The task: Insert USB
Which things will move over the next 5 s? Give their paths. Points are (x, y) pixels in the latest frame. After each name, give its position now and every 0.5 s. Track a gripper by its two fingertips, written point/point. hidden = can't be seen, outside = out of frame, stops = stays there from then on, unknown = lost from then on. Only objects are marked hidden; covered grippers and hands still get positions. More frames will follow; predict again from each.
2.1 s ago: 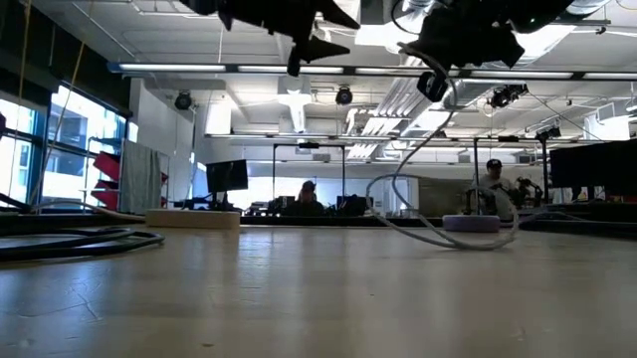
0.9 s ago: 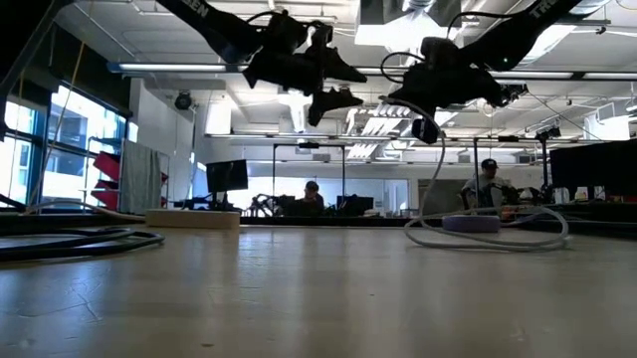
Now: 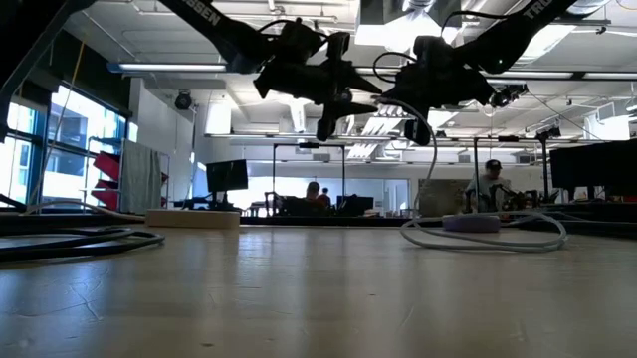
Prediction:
gray USB cable: (469, 210) (466, 208) (462, 206) (441, 190) (463, 184) (464, 183) stops
robot's left gripper: (377, 107)/(381, 94) (382, 96)/(382, 95) (375, 90)/(375, 90) (367, 65)/(367, 65) (366, 57)/(366, 57) (368, 54)/(368, 54) (369, 54)/(369, 54) (369, 52)/(369, 52) stops
robot's right gripper: (383, 97)/(383, 97) (383, 97)/(383, 97) (376, 89)/(373, 98) (374, 80)/(371, 75) (379, 62)/(378, 55) (373, 54)/(371, 46) (371, 55)/(371, 53) stops

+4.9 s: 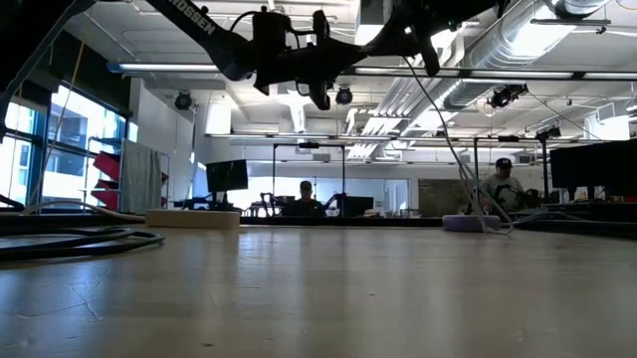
gray USB cable: (468, 183) (472, 187) (561, 196) (557, 202) (552, 209) stops
robot's left gripper: (369, 49)/(369, 48) (360, 52)/(359, 47) (354, 53)/(353, 47) (352, 51)/(350, 44) stops
robot's right gripper: (369, 54)/(368, 50) (386, 69)/(386, 68) (441, 149)/(441, 149) (469, 186)/(469, 186) (470, 193)/(470, 193) (470, 201)/(470, 201) (465, 202)/(465, 202) (464, 201)/(464, 201) (471, 204)/(471, 204) (470, 206)/(470, 206) (467, 211)/(467, 211)

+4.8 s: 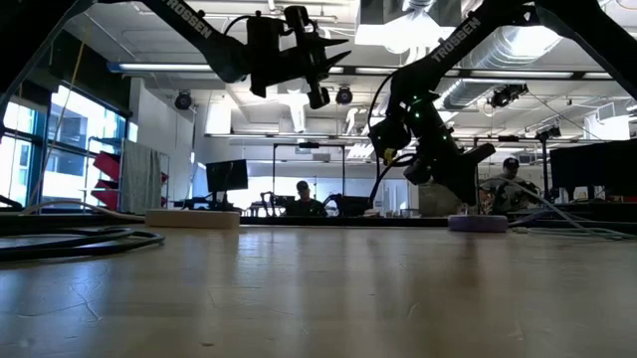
robot's left gripper: (349, 50)/(348, 43) (349, 50)/(348, 42) (350, 50)/(348, 42) (349, 49)/(348, 42) (345, 6)/outside (247, 45)/(248, 44) outside outside outside outside outside
robot's right gripper: (469, 207)/(469, 207) (469, 211)/(469, 211) (462, 215)/(458, 215) (423, 186)/(418, 187) (404, 126)/(407, 135) (454, 75)/(453, 84) (443, 47)/(440, 59) (437, 41)/(433, 55) (441, 35)/(437, 51) (447, 27)/(441, 45) outside

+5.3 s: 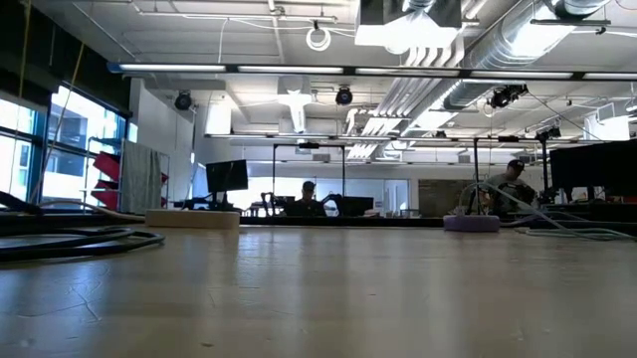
robot's left gripper: outside outside outside outside outside (219, 42)/outside outside outside outside outside outside

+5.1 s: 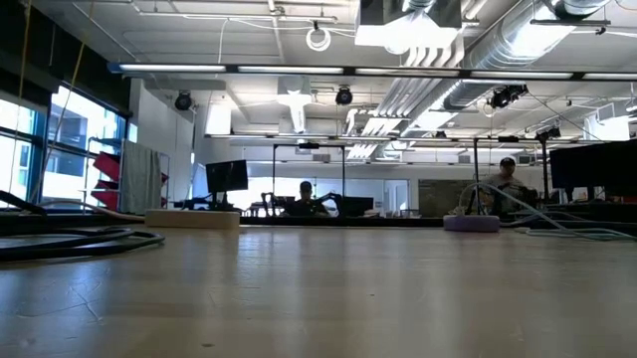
robot's left gripper: outside outside outside outside outside outside outside outside outside (80, 30)/outside (89, 165)/(83, 163)

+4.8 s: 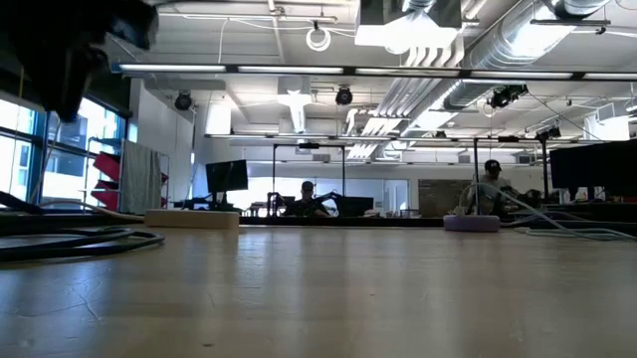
black USB cable: (80, 244) (83, 244) (86, 245) (127, 250) (225, 262) (324, 274) (343, 276) (343, 276) (366, 275) (368, 278) (370, 279)
robot's left gripper: (69, 121)/(57, 112) (116, 199)/(114, 198) (118, 245)/(113, 245) (165, 218)/(165, 218) (149, 14)/(148, 14) outside (205, 36)/(196, 28) (245, 228)/(217, 228) (268, 247)/(245, 254) (286, 242)/(267, 253) (283, 257)/(279, 260)
robot's right gripper: outside outside outside outside outside outside outside/(332, 6) outside outside outside outside

